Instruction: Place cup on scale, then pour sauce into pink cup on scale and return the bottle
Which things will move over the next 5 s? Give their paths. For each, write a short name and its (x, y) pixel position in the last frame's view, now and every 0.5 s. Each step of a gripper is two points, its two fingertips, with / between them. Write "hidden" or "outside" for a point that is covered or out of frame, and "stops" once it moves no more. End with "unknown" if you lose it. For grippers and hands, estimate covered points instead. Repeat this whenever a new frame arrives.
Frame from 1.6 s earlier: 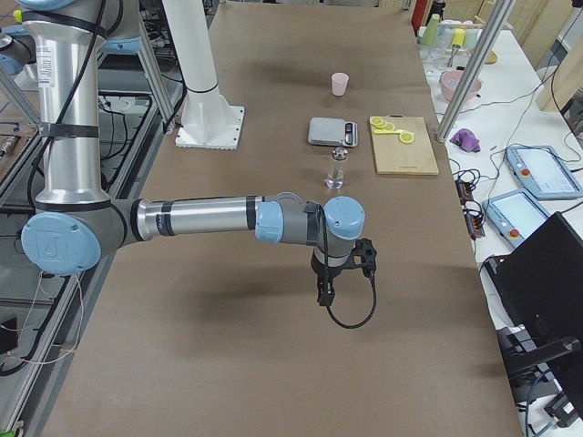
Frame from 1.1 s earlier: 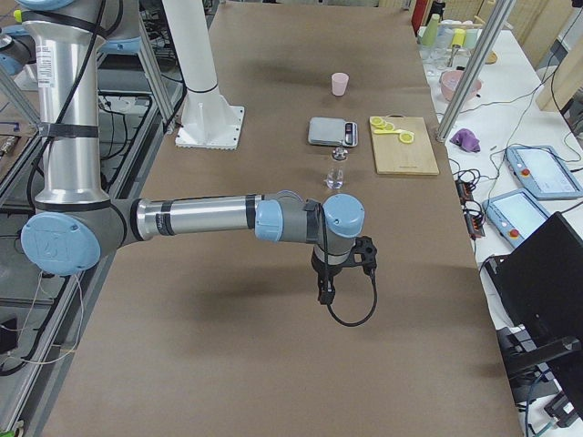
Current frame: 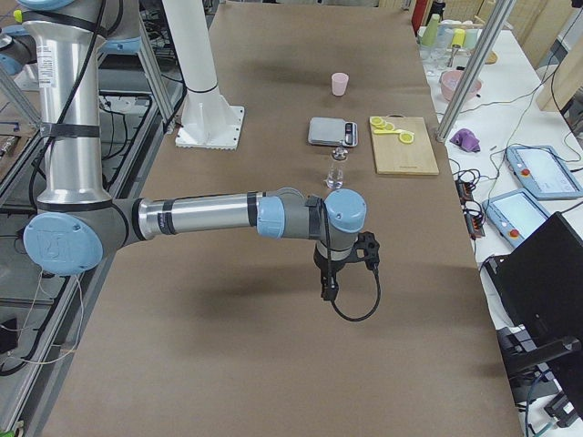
robot's left gripper: outside/(318, 5) outside/(318, 5) outside/(318, 5) outside/(318, 5) outside/(320, 5) outside (340, 7)/(343, 13) (333, 37)/(337, 46) (334, 56)/(337, 66) (338, 65)/(342, 74) (337, 69)/(340, 78)

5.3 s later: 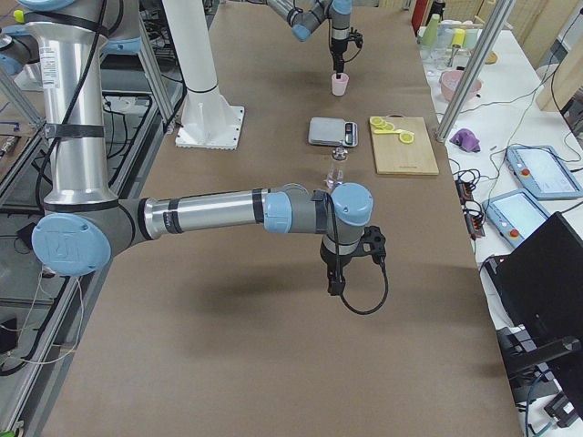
pink cup: (340, 84) (339, 84) (338, 86) (338, 90) (338, 93) (336, 100) (333, 112) (331, 117) (332, 118) (332, 119) hidden
robot's left gripper: (335, 72)/(337, 81) (335, 77)/(336, 81) (337, 77)/(337, 78) (343, 69)/(344, 69) (340, 78)/(340, 78) (331, 97)/(331, 97) (328, 109)/(328, 109) (327, 111)/(327, 111) (327, 113)/(328, 114) (326, 103)/(332, 110) (328, 78)/(334, 87)
robot's right gripper: (327, 260)/(332, 290) (327, 260)/(332, 290) (326, 261)/(331, 291) (327, 259)/(331, 289) (333, 250)/(339, 279) (338, 240)/(346, 268) (333, 240)/(340, 268) (334, 237)/(342, 265) (335, 235)/(343, 263) (337, 231)/(346, 259) (339, 207)/(352, 233)

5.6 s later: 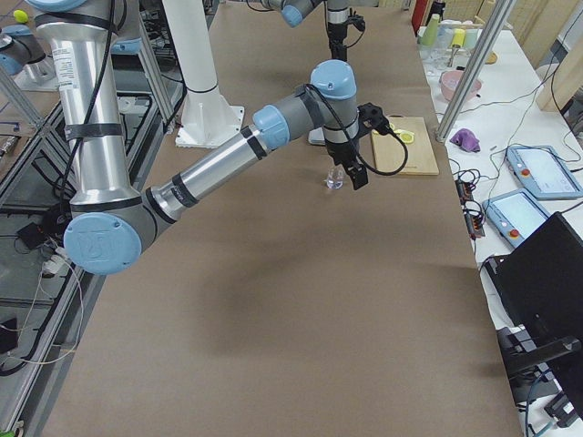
robot's left gripper: (334, 65)/(340, 73) (336, 59)/(342, 67) (338, 54)/(344, 64) (336, 51)/(341, 60) stops
robot's right gripper: (340, 166)/(358, 188) (347, 133)/(364, 153) (342, 118)/(356, 135) (333, 121)/(343, 137) (313, 135)/(322, 152) (302, 147)/(310, 164) (302, 157)/(310, 173) (307, 155)/(315, 170) (311, 160)/(319, 175) (317, 162)/(325, 176) (325, 163)/(333, 177)

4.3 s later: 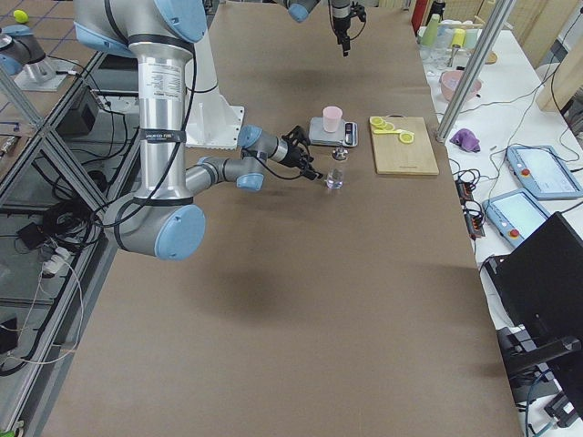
clear glass sauce bottle with metal spout: (337, 169) (337, 169) (337, 169) (337, 169) (338, 169) (340, 168) (345, 164) (351, 161) (350, 149) (349, 136) (347, 123)
robot's left gripper: (339, 47)/(344, 58) (339, 47)/(344, 58) (339, 47)/(344, 58) (339, 47)/(344, 59) (339, 48)/(344, 59) (339, 48)/(345, 59) (339, 48)/(345, 59) (339, 48)/(344, 59) (342, 44)/(346, 55) (345, 27)/(346, 38) (341, 16)/(338, 28)
robot's right gripper: (314, 162)/(322, 177) (322, 161)/(331, 175) (327, 162)/(336, 176) (332, 166)/(340, 180) (335, 166)/(344, 181) (336, 165)/(345, 180) (340, 166)/(346, 177) (350, 162)/(357, 171) (358, 149)/(367, 154) (358, 138)/(367, 137) (349, 131)/(357, 126)

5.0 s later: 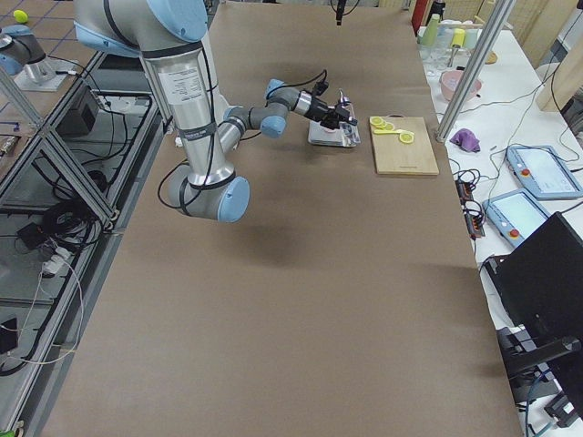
clear glass sauce bottle with metal spout: (347, 122) (348, 127) (349, 132) (349, 134) (347, 133) (345, 132) (343, 131) (343, 130) (343, 129) (345, 126) (348, 126)
robot's right gripper: (349, 131)/(357, 125) (351, 135)/(358, 125) (352, 142)/(358, 132) (353, 142)/(359, 131) (351, 139)/(357, 127) (348, 137)/(353, 124) (348, 137)/(352, 123) (348, 136)/(353, 121) (348, 133)/(353, 120) (348, 135)/(353, 124) (351, 131)/(357, 123)

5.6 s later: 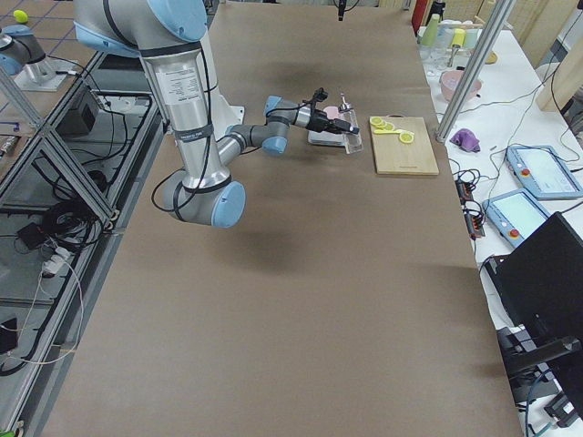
clear glass sauce bottle with metal spout: (351, 128) (351, 142) (352, 156) (350, 168) (348, 180) (347, 186) (346, 189) (346, 192) stops
robot's right gripper: (353, 135)/(359, 132) (353, 142)/(359, 145) (354, 158)/(359, 165) (352, 171)/(355, 182) (350, 182)/(353, 194) (348, 187)/(351, 198) (348, 187)/(351, 200) (349, 193)/(352, 206) (348, 191)/(351, 207) (346, 189)/(351, 207) (339, 187)/(343, 205)

